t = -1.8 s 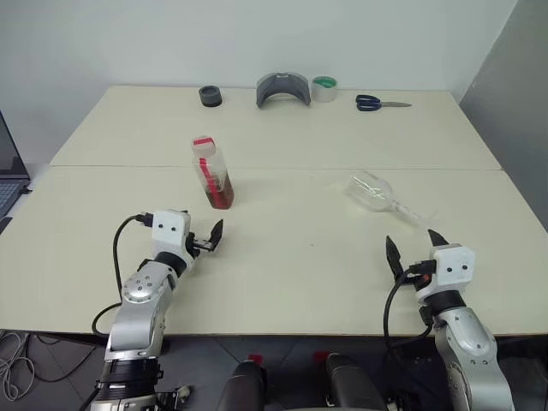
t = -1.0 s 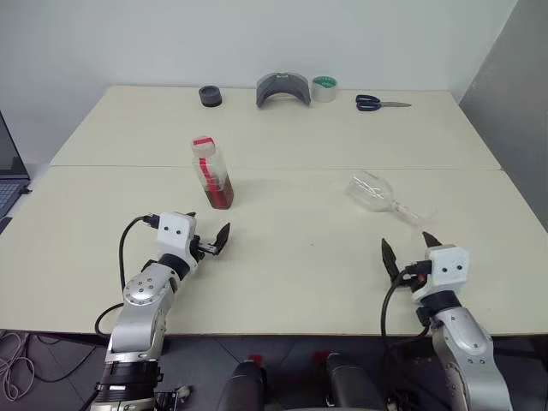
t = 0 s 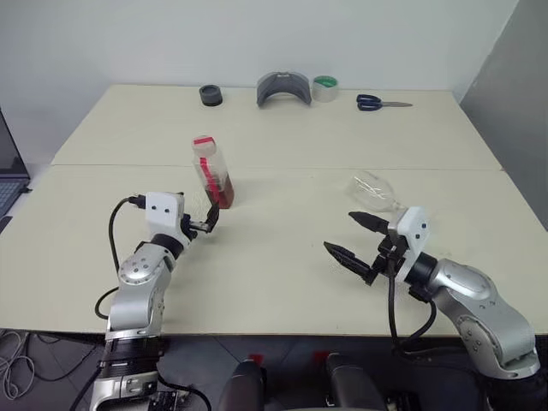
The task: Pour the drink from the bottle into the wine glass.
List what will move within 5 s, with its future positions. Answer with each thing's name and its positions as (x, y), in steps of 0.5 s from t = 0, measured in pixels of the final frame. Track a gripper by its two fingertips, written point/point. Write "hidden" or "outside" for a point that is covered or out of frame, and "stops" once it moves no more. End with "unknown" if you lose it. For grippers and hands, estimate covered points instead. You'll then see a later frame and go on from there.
clear plastic bottle with brown drink: (213, 175) (213, 175) (213, 175) (213, 175) (214, 174) (231, 178) (273, 199) (296, 213) (299, 217) (303, 219) (299, 214)
bottle cap with red tape: (203, 144) (204, 144) (204, 143) (205, 143) (206, 143) (224, 148) (272, 169) (298, 185) (301, 188) (306, 193) (302, 186)
left gripper: (182, 193)/(218, 201) (187, 179)/(224, 186) (191, 164)/(230, 170) (194, 156)/(234, 161) (199, 155)/(232, 160) (220, 159)/(244, 164) (277, 180)/(290, 194) (309, 196)/(314, 216) (313, 199)/(317, 219) (318, 202)/(322, 222) (314, 195)/(318, 216)
right gripper: (324, 242)/(348, 213) (318, 240)/(342, 210) (313, 237)/(336, 206) (310, 235)/(332, 204) (310, 236)/(332, 205) (313, 235)/(335, 203) (300, 214)/(326, 179) (282, 194)/(312, 163) (282, 189)/(303, 171) (290, 201)/(299, 179) (295, 199)/(318, 169)

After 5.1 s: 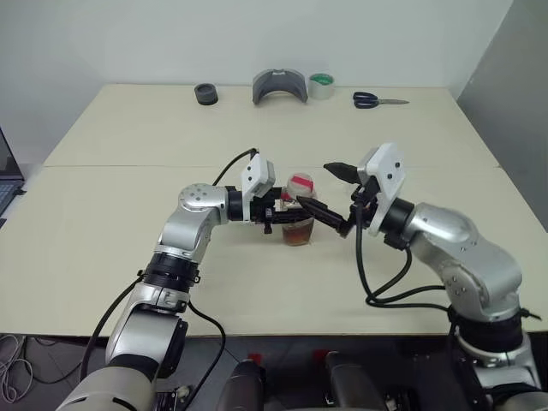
clear plastic bottle with brown drink: (298, 212) (300, 208) (300, 208) (302, 207) (304, 204) (306, 202) (307, 201) (308, 206) (303, 205) stops
bottle cap with red tape: (301, 184) (303, 180) (303, 180) (304, 180) (307, 176) (308, 174) (309, 173) (311, 179) (306, 175) stops
left gripper: (313, 193)/(317, 214) (313, 189)/(319, 211) (314, 189)/(319, 211) (315, 188)/(320, 209) (318, 185)/(323, 205) (319, 184)/(325, 204) (320, 183)/(325, 204) (322, 188)/(326, 210) (318, 186)/(322, 206) stops
right gripper: (296, 198)/(323, 166) (283, 190)/(319, 168) (287, 184)/(311, 168) (289, 189)/(308, 168) (291, 200)/(318, 167) (290, 185)/(315, 162) (289, 170)/(310, 158) (294, 187)/(301, 166) (301, 185)/(321, 148) (293, 176)/(320, 140) (287, 181)/(315, 146)

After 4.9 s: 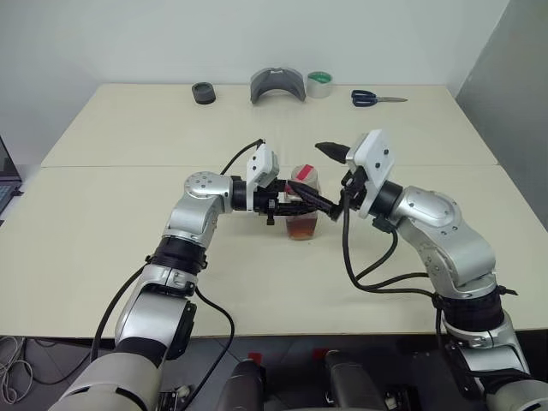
bottle cap with red tape: (305, 175) (305, 175) (304, 174) (302, 173) (301, 173) (301, 173) (301, 174) (301, 174) (301, 174) (312, 168) (323, 161)
right gripper: (287, 181)/(314, 146) (289, 181)/(316, 148) (295, 182)/(322, 151) (293, 188)/(320, 155) (284, 183)/(313, 149) (284, 176)/(314, 146) (291, 180)/(320, 151) (291, 181)/(320, 152) (285, 192)/(311, 160) (296, 180)/(318, 154) (308, 168)/(325, 148)

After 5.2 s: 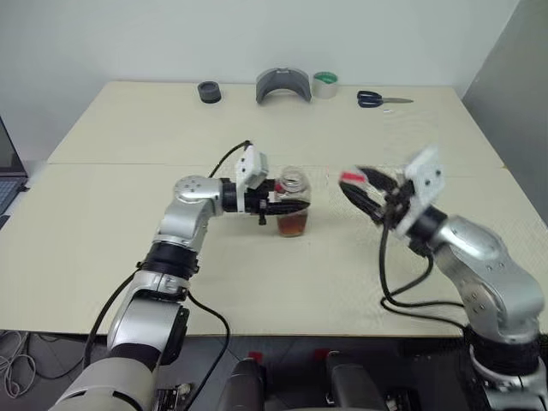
clear plastic bottle with brown drink: (293, 202) (274, 193) (255, 184) (222, 173) (190, 167) (170, 164) (170, 164) (174, 163) stops
bottle cap with red tape: (354, 178) (373, 199) (391, 219) (399, 228) (399, 228) (399, 228) (399, 228) hidden hidden hidden (402, 231)
left gripper: (305, 185)/(310, 204) (281, 174)/(291, 192) (258, 164)/(273, 180) (217, 155)/(240, 166) (178, 155)/(208, 161) (151, 158)/(189, 163) (151, 176)/(189, 183) (207, 187)/(238, 204) (263, 198)/(287, 224) (287, 206)/(304, 238) (294, 205)/(311, 237)
right gripper: (339, 182)/(357, 167) (339, 200)/(362, 181) (339, 217)/(367, 195) (306, 222)/(333, 193) (266, 219)/(291, 187) (243, 219)/(266, 186) (251, 229)/(272, 195) (316, 224)/(342, 193) (381, 218)/(413, 190) (385, 216)/(410, 192) (393, 209)/(401, 202)

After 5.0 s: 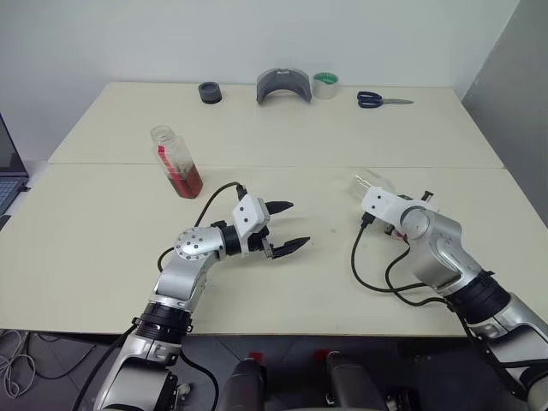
bottle cap with red tape: (402, 231) (349, 214) hidden (339, 207) stops
clear wine glass: (387, 198) (344, 159) (309, 144) (283, 157) (287, 182) (279, 185) (262, 177) stops
left gripper: (294, 205)/(311, 237) (277, 202)/(296, 230) (259, 200)/(277, 227) (241, 195)/(261, 220) (236, 208)/(255, 233) (225, 206)/(246, 230) (209, 199)/(233, 224) (205, 186)/(230, 212) (204, 176)/(231, 202) (195, 183)/(224, 205) (166, 202)/(200, 214)
right gripper: (394, 209)/(401, 203) (348, 174)/(354, 170) (308, 162)/(314, 160) (279, 175)/(288, 174) (277, 196)/(289, 195) (270, 201)/(280, 200) (257, 194)/(266, 192) (257, 192)/(267, 190) (251, 196)/(276, 187) (256, 214)/(285, 195) (278, 250)/(300, 222)

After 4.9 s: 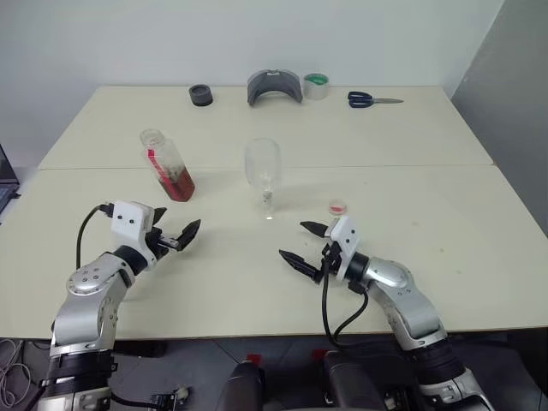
clear plastic bottle with brown drink: (168, 165) (173, 163) (172, 164) (169, 164) (189, 152) (210, 134) (218, 126) (227, 118) (229, 113) (227, 107) (223, 101)
left gripper: (167, 208)/(201, 219) (165, 186)/(198, 200) (159, 170)/(192, 182) (155, 164)/(183, 173) (173, 153)/(199, 161) (197, 138)/(217, 140) (210, 135)/(221, 123) (223, 131)/(225, 106) (225, 126)/(227, 98) (223, 120)/(225, 91) (219, 112)/(222, 84)
right gripper: (278, 250)/(300, 223) (278, 251)/(300, 220) (277, 250)/(298, 216) (272, 247)/(294, 212) (280, 236)/(303, 201) (287, 222)/(311, 186) (294, 212)/(318, 177) (301, 202)/(326, 167) (302, 202)/(326, 167) (301, 203)/(325, 169) (296, 209)/(318, 175)

